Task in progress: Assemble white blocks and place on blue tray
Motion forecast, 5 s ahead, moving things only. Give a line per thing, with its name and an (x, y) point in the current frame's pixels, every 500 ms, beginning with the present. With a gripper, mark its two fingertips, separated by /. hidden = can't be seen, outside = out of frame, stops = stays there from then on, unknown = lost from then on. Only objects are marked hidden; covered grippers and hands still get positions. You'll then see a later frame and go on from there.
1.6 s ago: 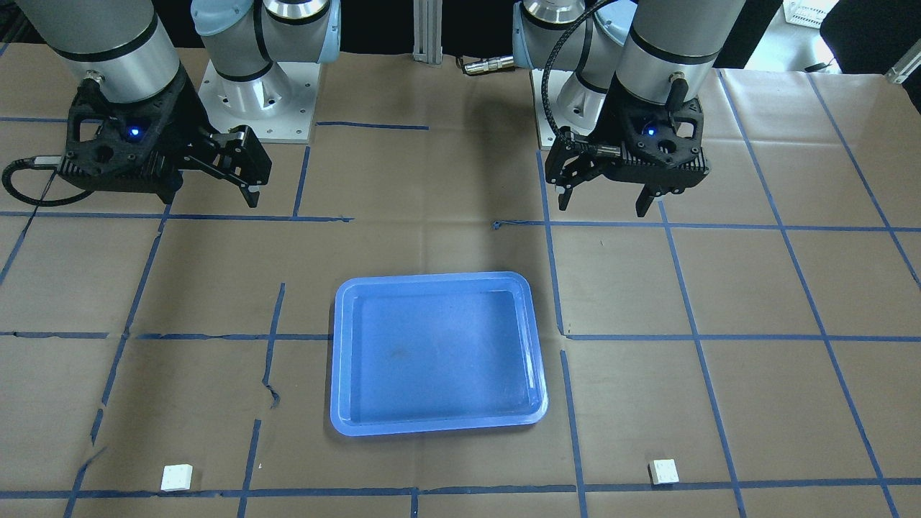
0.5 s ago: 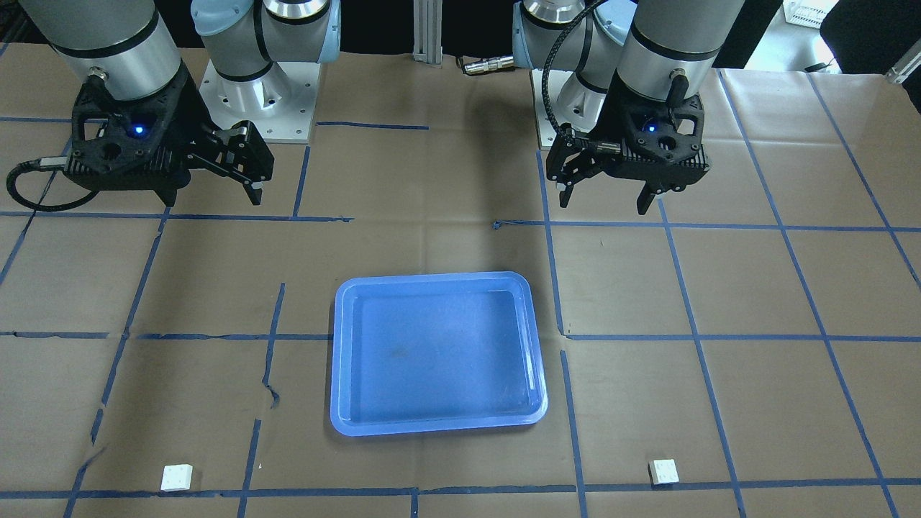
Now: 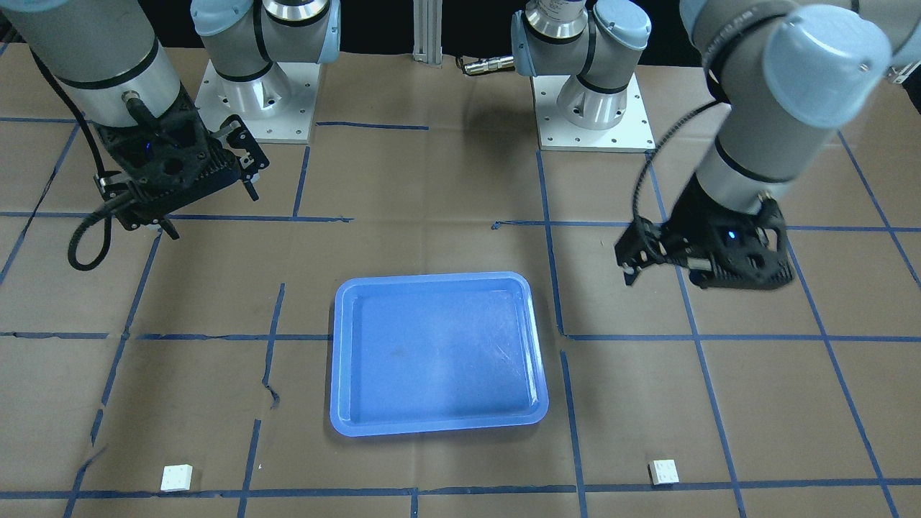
small white block: (177, 478) (177, 478) (177, 478) (177, 478) (177, 478) (177, 478) (177, 478) (177, 478) (171, 471) (162, 463) (188, 431)
small white block: (663, 472) (663, 472) (663, 472) (665, 473) hidden hidden hidden (458, 329) (453, 333) (448, 338) (446, 340)
robot's left gripper: (691, 285)/(623, 282) (717, 439)/(656, 438) (693, 468)/(636, 464) (688, 474)/(638, 470) (674, 478)/(653, 476) (659, 471)/(636, 467) (507, 407)/(487, 396) (458, 341)/(450, 323) (445, 341)/(444, 323) (441, 349)/(441, 331) (445, 355)/(444, 314)
robot's right gripper: (252, 197)/(179, 231) (218, 225)/(170, 283) (133, 296)/(102, 370) (73, 382)/(45, 463) (103, 418)/(79, 493) (160, 428)/(146, 495) (177, 438)/(165, 501) (183, 438)/(172, 499) (185, 457)/(180, 482) (173, 454)/(168, 479) (180, 410)/(175, 435)

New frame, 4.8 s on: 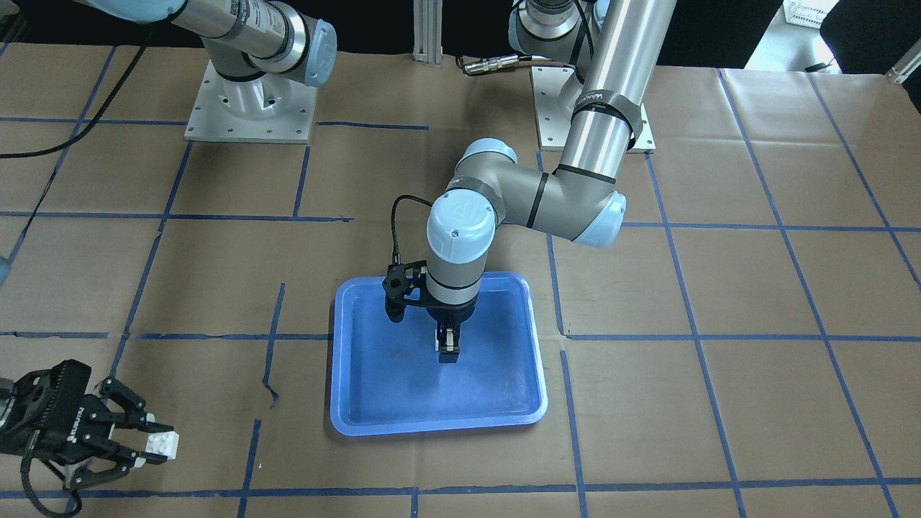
small white block: (163, 445) (237, 407) (312, 369) (375, 341) (400, 345) (416, 343) (421, 339) stops
robot's left gripper: (442, 352)/(442, 325) (470, 321)/(463, 271) (571, 206)/(534, 161) (638, 183)/(574, 163) (683, 168)/(614, 165) (680, 169)/(613, 173) (659, 169)/(594, 176) (651, 168)/(587, 176) stops
robot's right gripper: (171, 432)/(165, 457) (212, 365)/(206, 388) (297, 335)/(293, 355) (392, 330)/(388, 349) (417, 336)/(414, 355) (422, 335)/(420, 353) (426, 329)/(424, 347) stops

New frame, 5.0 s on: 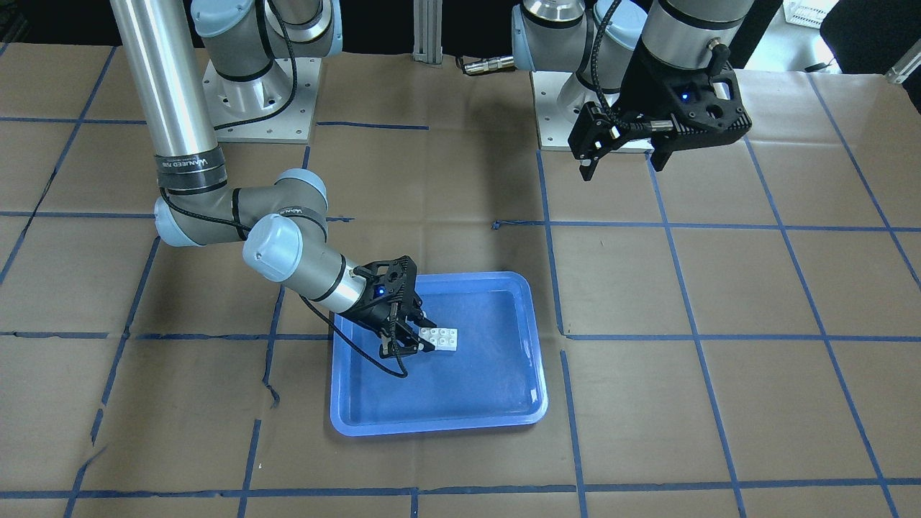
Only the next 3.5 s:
robot's right gripper: (433, 330)/(431, 347) (433, 329)/(431, 347) (433, 328)/(431, 347) (433, 324)/(430, 351) (432, 322)/(426, 360) (412, 326)/(394, 376) (359, 305)/(324, 357) (316, 256)/(260, 298)

